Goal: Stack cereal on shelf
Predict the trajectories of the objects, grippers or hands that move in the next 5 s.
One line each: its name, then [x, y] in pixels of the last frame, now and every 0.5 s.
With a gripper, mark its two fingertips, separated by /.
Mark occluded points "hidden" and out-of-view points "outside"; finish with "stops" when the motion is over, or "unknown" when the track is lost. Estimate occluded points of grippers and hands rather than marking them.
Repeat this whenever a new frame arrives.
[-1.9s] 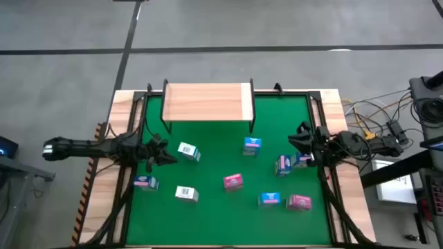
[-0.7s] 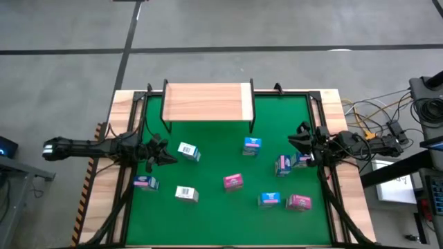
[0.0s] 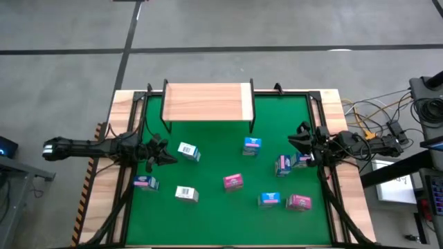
robot's left gripper: [178, 162]/[178, 162] [178, 162]/[178, 162] [178, 162]/[178, 162] [177, 163]/[177, 163] [178, 161]/[178, 161] [172, 123]/[172, 123] [171, 125]/[171, 125] [184, 127]/[184, 127] [194, 132]/[194, 132] [186, 106]/[186, 106] [193, 119]/[193, 119]
robot's right gripper: [282, 143]/[282, 141] [282, 143]/[282, 141] [282, 143]/[282, 141] [285, 140]/[284, 137] [287, 125]/[287, 123] [280, 121]/[281, 119] [268, 122]/[269, 119] [253, 141]/[253, 138] [247, 143]/[248, 139] [252, 148]/[255, 137] [252, 151]/[255, 138]

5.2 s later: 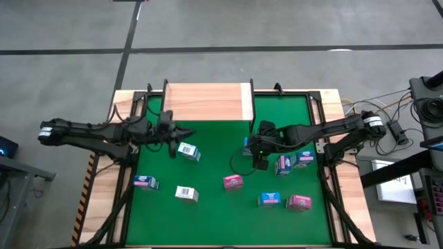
blue cereal box: [252, 146] [252, 146] [252, 146] [251, 146] [247, 145] [239, 142] [227, 126] [222, 106] [216, 93] stops
robot's left gripper: [196, 132]/[196, 132] [193, 157]/[193, 157] [193, 156]/[193, 156] [193, 156]/[193, 156] [188, 150]/[188, 150] [183, 146]/[183, 146] stops
robot's right gripper: [251, 152]/[253, 139] [251, 147]/[253, 135] [251, 148]/[253, 137] [251, 149]/[253, 142] [248, 147]/[249, 140] [242, 143]/[243, 137] [231, 128]/[232, 121] [225, 105]/[226, 98] [218, 94]/[218, 88] [217, 95]/[218, 86] [216, 94]/[217, 82]

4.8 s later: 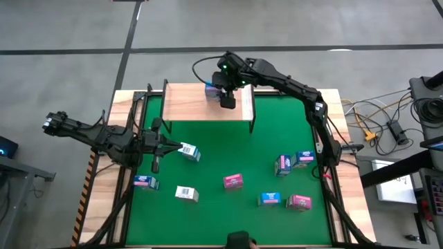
blue cereal box: [214, 92] [214, 90] [214, 90] [214, 90] [213, 90] [209, 89] [209, 89] [209, 89] [208, 88] [207, 85] [208, 84]
robot's right gripper: [217, 95]/[218, 84] [217, 90]/[218, 78] [224, 85]/[226, 77] [226, 89]/[226, 89] [221, 86]/[221, 86] [222, 95]/[222, 94] [209, 109]/[209, 109] [208, 100]/[208, 99] [208, 94]/[209, 94] [206, 93]/[206, 93] [207, 89]/[207, 89]

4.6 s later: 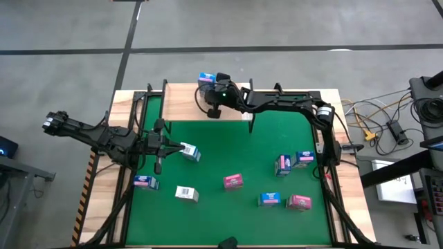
robot's left gripper: [185, 147]/[185, 147] [185, 147]/[185, 147] [185, 147]/[185, 147] [185, 147]/[185, 147] [187, 148]/[187, 148] [196, 153]/[196, 153] [200, 158]/[200, 158] [195, 172]/[195, 180] [190, 178]/[191, 192] [189, 185]/[189, 199] [190, 187]/[191, 200]
robot's right gripper: [206, 92]/[206, 91] [207, 89]/[207, 89] [208, 88]/[208, 88] [206, 100]/[206, 100] [221, 130]/[221, 130] [237, 139]/[237, 139] [241, 144]/[241, 143] stops

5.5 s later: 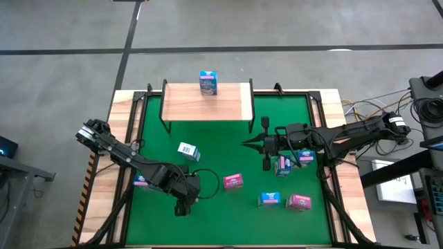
pink cereal box: [187, 194] [194, 185] [205, 168] [206, 163] [205, 165] [205, 167] [206, 165] [207, 159] [227, 122] [235, 93] [232, 86]
robot's left gripper: [190, 190]/[191, 200] [194, 180]/[194, 190] [205, 170]/[206, 181] [193, 164]/[195, 175] [193, 166]/[195, 176] [193, 167]/[195, 178] [194, 165]/[196, 176] [192, 154]/[197, 170] [186, 142]/[194, 157] stops
robot's right gripper: [241, 144]/[241, 144] [241, 144]/[241, 144] [241, 145]/[241, 145] [240, 153]/[239, 153] [231, 164]/[228, 152] [220, 169]/[214, 152] [219, 166]/[216, 154] [220, 159]/[217, 148] [226, 125]/[227, 118] [232, 92]/[233, 86] [230, 79]/[230, 75]

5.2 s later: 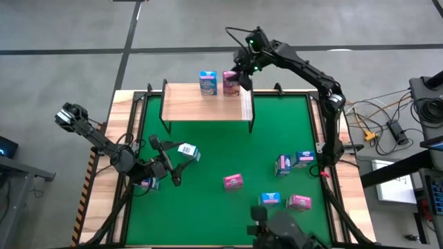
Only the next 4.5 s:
robot's right gripper: [228, 79]/[228, 75] [228, 79]/[228, 75] [229, 78]/[229, 74] [229, 79]/[230, 72] [229, 79]/[230, 72] [231, 81]/[231, 76] [231, 82]/[231, 73] [229, 83]/[229, 74] [226, 118]/[223, 106] [235, 141]/[232, 129]

